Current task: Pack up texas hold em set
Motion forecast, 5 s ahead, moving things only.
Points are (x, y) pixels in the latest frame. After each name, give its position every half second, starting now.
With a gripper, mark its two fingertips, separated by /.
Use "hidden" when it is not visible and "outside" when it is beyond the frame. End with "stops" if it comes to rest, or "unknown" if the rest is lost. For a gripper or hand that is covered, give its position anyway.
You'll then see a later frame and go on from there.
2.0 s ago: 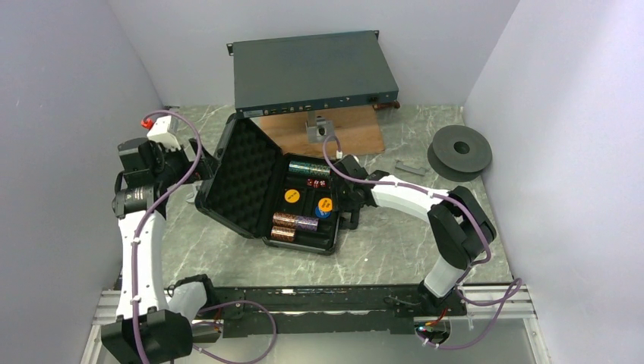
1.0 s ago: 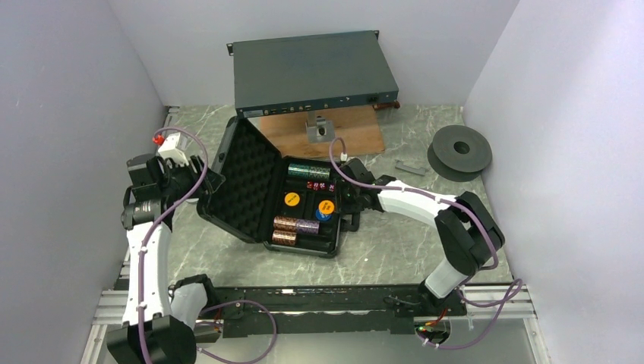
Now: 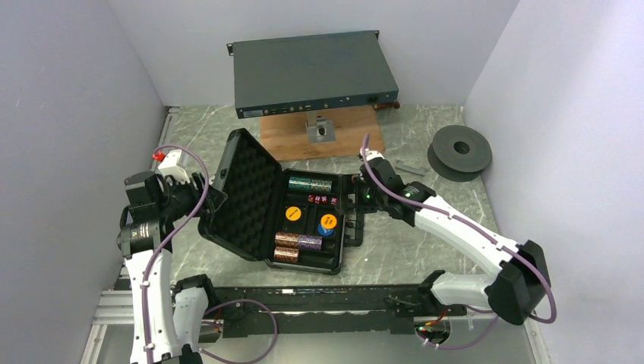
black poker case: (275, 206) (288, 207) (292, 209) (297, 210) (301, 212) (303, 212) (306, 212) (311, 218) stops
robot's left gripper: (213, 196)/(227, 194) (233, 189)/(248, 192) (242, 188)/(256, 192) (253, 189)/(265, 194) (263, 190)/(272, 194) (277, 190)/(286, 196) (285, 192)/(299, 200) (281, 188)/(298, 199) (279, 179)/(292, 187) (313, 199)/(317, 204) (325, 207)/(325, 207)
robot's right gripper: (337, 206)/(365, 204) (347, 200)/(376, 200) (352, 204)/(379, 204) (354, 209)/(368, 208) (350, 209)/(364, 208) (358, 208)/(374, 207) (361, 209)/(379, 209) (358, 211)/(381, 212) (368, 216)/(388, 218) (370, 224)/(387, 228) (372, 226)/(385, 230)

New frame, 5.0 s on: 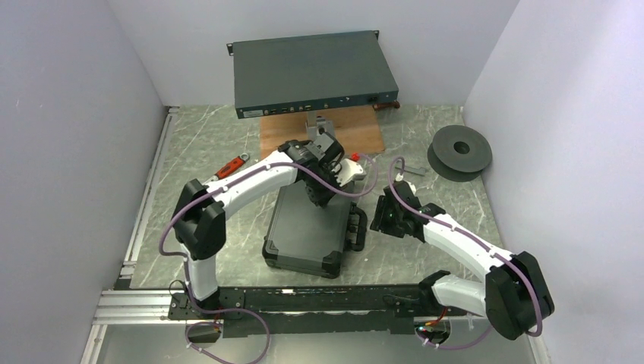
robot's right gripper: (372, 226)/(385, 230) (369, 232)/(380, 236) (369, 230)/(377, 232) (367, 229)/(372, 231) (359, 223)/(364, 225) (356, 222)/(361, 224) (354, 223)/(360, 225) (350, 222)/(355, 224) (342, 226)/(347, 227) stops

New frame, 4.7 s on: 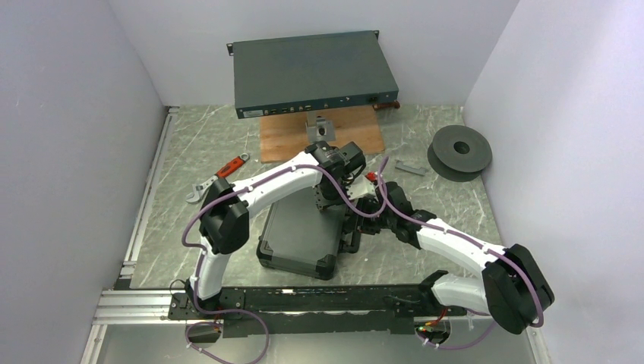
robot's left gripper: (322, 212)/(322, 212) (322, 210)/(324, 217) (322, 196)/(327, 214) (315, 185)/(322, 203) (295, 175)/(304, 188) (272, 184)/(280, 192) (270, 181)/(278, 189) (269, 181)/(277, 188) (263, 177)/(274, 188) (241, 167)/(266, 183) (220, 160)/(254, 174)
robot's right gripper: (343, 226)/(347, 227) (343, 227)/(347, 228) (344, 227)/(349, 227) (349, 227)/(353, 228) (355, 229)/(357, 230) (353, 229)/(353, 229) (350, 227)/(350, 227) (348, 227)/(348, 227) (358, 224)/(358, 224) (357, 206)/(369, 207) (357, 188)/(383, 184)

